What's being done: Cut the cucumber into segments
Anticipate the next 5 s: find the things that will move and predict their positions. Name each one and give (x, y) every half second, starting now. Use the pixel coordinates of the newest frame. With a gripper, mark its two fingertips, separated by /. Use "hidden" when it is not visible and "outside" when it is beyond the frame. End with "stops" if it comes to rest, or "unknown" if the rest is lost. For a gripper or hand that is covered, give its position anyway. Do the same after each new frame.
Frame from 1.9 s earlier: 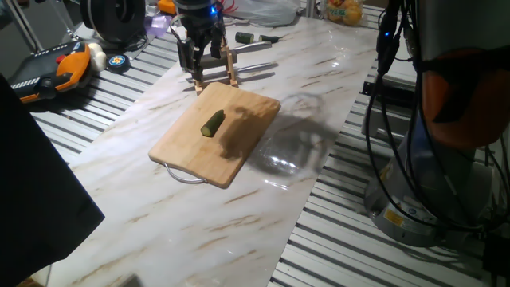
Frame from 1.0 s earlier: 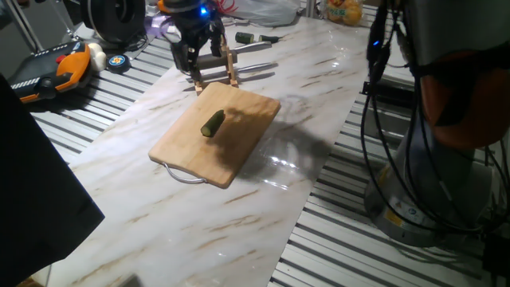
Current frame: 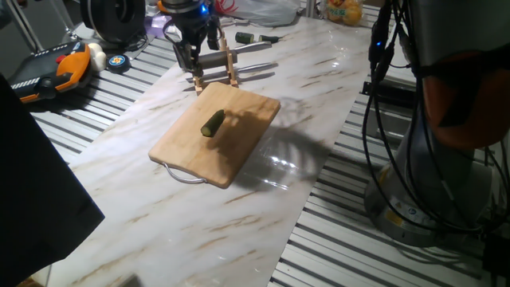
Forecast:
gripper: (198, 75)/(215, 49) (198, 72)/(213, 48) (197, 65)/(209, 41) (197, 65)/(209, 41) (197, 60)/(207, 37) (200, 61)/(209, 39) (205, 63)/(210, 41) (204, 61)/(207, 40) (203, 60)/(207, 40) (209, 59)/(212, 38) (217, 60)/(219, 39)

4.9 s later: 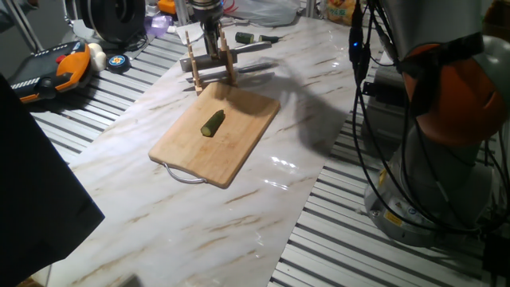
gripper: (217, 60)/(219, 39) (218, 60)/(220, 39) (218, 60)/(220, 39) (217, 60)/(220, 39) (217, 60)/(221, 38) (217, 61)/(220, 37) (218, 61)/(220, 38) (217, 62)/(218, 40) (214, 65)/(216, 44) (213, 67)/(215, 47) (214, 69)/(216, 50)

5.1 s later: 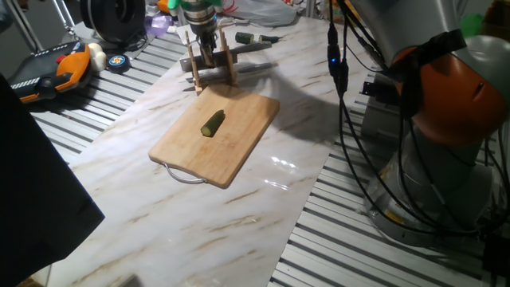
gripper: (214, 69)/(216, 50) (215, 68)/(216, 53) (215, 67)/(216, 55) (214, 64)/(216, 53) (214, 65)/(215, 55) (214, 63)/(215, 58) (214, 62)/(215, 59) (214, 61)/(214, 60) (214, 61)/(214, 60) (212, 57)/(212, 57) (213, 53)/(213, 52)

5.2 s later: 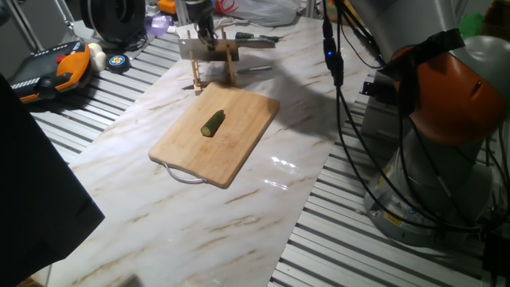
steel cleaver: (220, 49) (222, 43) (225, 42) (226, 41) (227, 38) (229, 37) (232, 36) stops
gripper: (214, 51)/(214, 50) (216, 45)/(216, 44) (218, 44)/(218, 44) (219, 43)/(219, 42) (221, 40)/(221, 39) (223, 39)/(223, 38) (227, 37)/(227, 37) stops

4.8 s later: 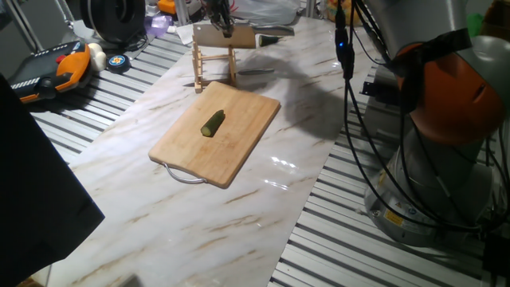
steel cleaver: (236, 34) (236, 35) (236, 35) (237, 25) (237, 24) (237, 30) (238, 38) (238, 45) (238, 53) stops
gripper: (231, 37)/(231, 36) (230, 37)/(231, 36) (230, 37)/(231, 36) (231, 26)/(232, 26) (230, 25)/(230, 25) (230, 31)/(231, 30) (231, 42)/(231, 41) (231, 48)/(231, 47) stops

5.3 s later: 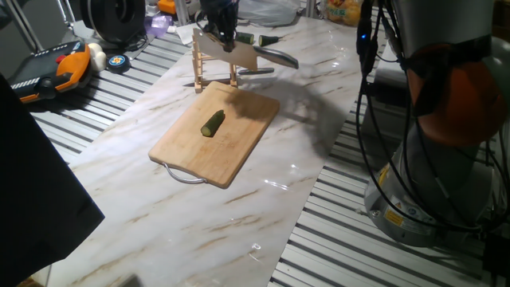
steel cleaver: (237, 53) (234, 63) (231, 73) (227, 82) (223, 94) (220, 103) (218, 107) (215, 109) (213, 111) (211, 113) (210, 114)
gripper: (231, 50)/(232, 49) (226, 57)/(227, 57) (221, 66)/(222, 66) (219, 77)/(220, 77) (213, 88)/(214, 87) (210, 99)/(211, 99) (208, 102)/(209, 101) (205, 104)/(206, 103) (204, 104)/(205, 103) (202, 106)/(203, 105) (201, 107)/(202, 107)

